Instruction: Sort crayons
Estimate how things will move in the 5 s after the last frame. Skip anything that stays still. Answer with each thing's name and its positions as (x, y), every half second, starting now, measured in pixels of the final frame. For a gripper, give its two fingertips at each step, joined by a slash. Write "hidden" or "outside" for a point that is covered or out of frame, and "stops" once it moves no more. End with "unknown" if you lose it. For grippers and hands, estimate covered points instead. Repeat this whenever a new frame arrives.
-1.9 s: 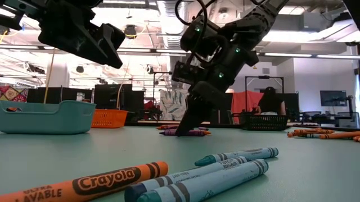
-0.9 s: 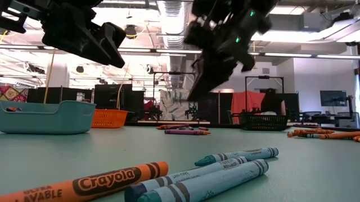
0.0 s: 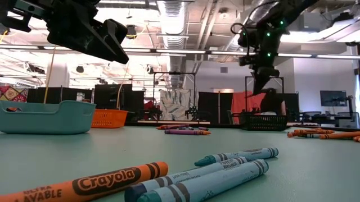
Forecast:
purple crayon: (254, 95) (260, 97) (268, 116) hidden hidden hidden hidden hidden hidden hidden hidden
purple crayon: (184, 132) (184, 132) (184, 132) (184, 132) (184, 132) (184, 132) (185, 132) (186, 132) (181, 131) (173, 129) hidden
dark blue-green crayon: (186, 178) (186, 178) (186, 178) (186, 178) (186, 178) (186, 178) (189, 178) (195, 179) stops
teal crayon: (205, 184) (205, 184) (205, 184) (205, 184) (205, 184) (205, 184) (210, 184) (223, 185) (232, 186) stops
robot's left gripper: (126, 60)/(115, 58) (133, 59)/(124, 58) (136, 59)/(127, 57) (152, 77)/(148, 77) (162, 114)/(159, 115) (167, 126)/(164, 127) (167, 133)/(166, 134) (166, 138)/(165, 139) (160, 141)/(160, 141) (160, 114)/(160, 114) (161, 31)/(161, 31)
robot's right gripper: (254, 94)/(254, 94) (259, 96)/(259, 96) (264, 118)/(264, 117) (258, 100)/(260, 97) (242, 75)/(244, 75) (244, 59)/(244, 61) (244, 54)/(243, 56) (245, 51)/(244, 53) (244, 51)/(243, 53) (232, 67)/(232, 68) (213, 68)/(213, 68)

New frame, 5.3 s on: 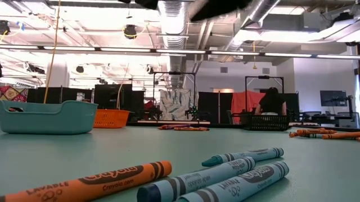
orange crayon: (88, 185) (88, 185) (88, 185) (88, 185) (88, 185) (88, 185) (85, 185) (72, 181) (67, 180) (64, 178) (64, 178)
teal crayon: (244, 158) (244, 158) (244, 158) (244, 158) (244, 158) (244, 158) (242, 158) (237, 158) stops
dark blue-green crayon: (196, 179) (196, 179) (196, 179) (196, 179) (196, 179) (196, 179) (193, 179) (177, 178) (173, 177) stops
teal crayon: (232, 186) (232, 186) (232, 186) (232, 186) (232, 186) (232, 186) (227, 186) (203, 185) (198, 185) stops
robot's left gripper: outside outside outside outside (155, 3)/(154, 3) (157, 36)/(152, 34) (156, 41)/(150, 40) stops
robot's right gripper: (190, 19)/(191, 20) outside outside outside (311, 80)/(311, 78) outside outside outside outside outside/(332, 138) (357, 160)/(349, 158)

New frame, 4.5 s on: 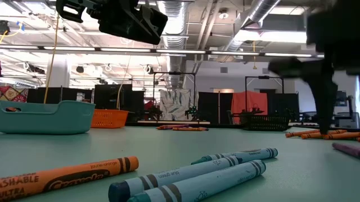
purple crayon: (350, 150) (346, 150) (322, 131) (253, 106) (233, 94) (245, 96) (255, 105) (262, 114) hidden hidden hidden
robot's left gripper: (157, 40)/(152, 39) (157, 40)/(151, 39) (156, 42)/(150, 41) (152, 46)/(147, 45) (141, 53)/(134, 51) (138, 55)/(131, 54) (137, 56)/(131, 54) (126, 55)/(119, 52) (113, 43)/(101, 35) (70, 81)/(38, 67) (32, 84)/outside
robot's right gripper: outside/(332, 138) (357, 160)/(349, 158) (335, 139)/(334, 139) (246, 102)/(246, 102) (235, 91)/(235, 91) (253, 96)/(253, 96) (261, 108)/(261, 108) (265, 112)/(265, 110) (257, 105)/(256, 103) (239, 80)/(239, 80) (241, 52)/(239, 53)

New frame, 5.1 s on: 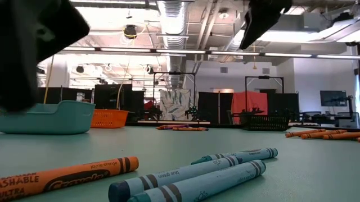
orange crayon: (64, 178) (72, 178) (81, 178) (88, 180) (79, 158) (64, 95) (108, 42) (115, 54) (111, 74) (108, 95) (106, 112)
dark blue-green crayon: (173, 177) (178, 177) (183, 176) (225, 180) (305, 187) (347, 188) (333, 188) (330, 187) stops
teal crayon: (198, 185) (203, 185) (209, 184) (251, 185) (326, 183) (357, 178) (351, 182) stops
robot's left gripper: (21, 112)/outside (55, 135)/(11, 148) (54, 182)/outside outside (39, 197)/(38, 197) (71, 83)/(71, 83) (112, 37)/(112, 37) (112, 57)/(112, 58) (104, 86)/(104, 86) (102, 101)/(102, 101) (109, 101)/(109, 102)
robot's right gripper: (243, 47)/(241, 48) (266, 29)/(261, 32) (282, 12)/(276, 18) (288, 11)/(280, 18) (288, 10)/(280, 17) (273, 15)/(266, 19) (255, 85)/(251, 77) (261, 101)/(258, 90) (255, 99)/(252, 88) (245, 107)/(238, 95) (255, 114)/(231, 106)

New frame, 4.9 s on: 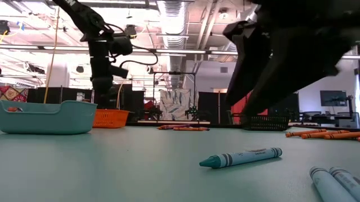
teal crayon: (241, 158) (241, 158) (241, 158) (247, 159) (245, 158) (196, 54) hidden hidden hidden hidden hidden
robot's left gripper: (107, 103)/(107, 104) (117, 90)/(116, 91) (111, 72)/(106, 71) (102, 61)/(95, 60) (99, 38)/(89, 34) (97, 21)/(86, 18) outside outside outside outside outside
robot's right gripper: (247, 114)/(229, 105) (268, 121)/(238, 114) (282, 169)/(245, 157) (267, 164)/(258, 161) (256, 155)/(255, 155) (196, 58)/(195, 58) outside outside outside outside outside

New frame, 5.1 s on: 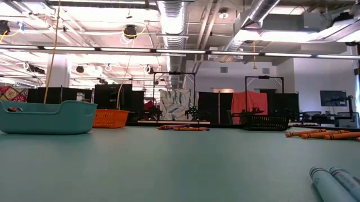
teal crayon: hidden hidden (68, 85) (58, 104) hidden hidden hidden hidden hidden hidden hidden
dark blue-green crayon: (330, 187) (330, 187) (330, 187) (330, 187) (330, 187) (330, 187) (330, 187) (330, 187) (325, 187) (318, 186) (263, 184)
robot's left gripper: outside (100, 45)/(100, 45) (79, 85)/(79, 85) (66, 108)/(64, 109) (61, 111)/(59, 111) (68, 106)/(58, 107) (107, 60)/(99, 56) (122, 35)/(112, 27) (125, 29)/(115, 20) stops
robot's right gripper: outside (225, 42)/(219, 40) (280, 42)/(269, 40) (338, 12)/(299, 20) outside/(318, 48) outside/(329, 94) outside outside/(341, 123) outside outside outside

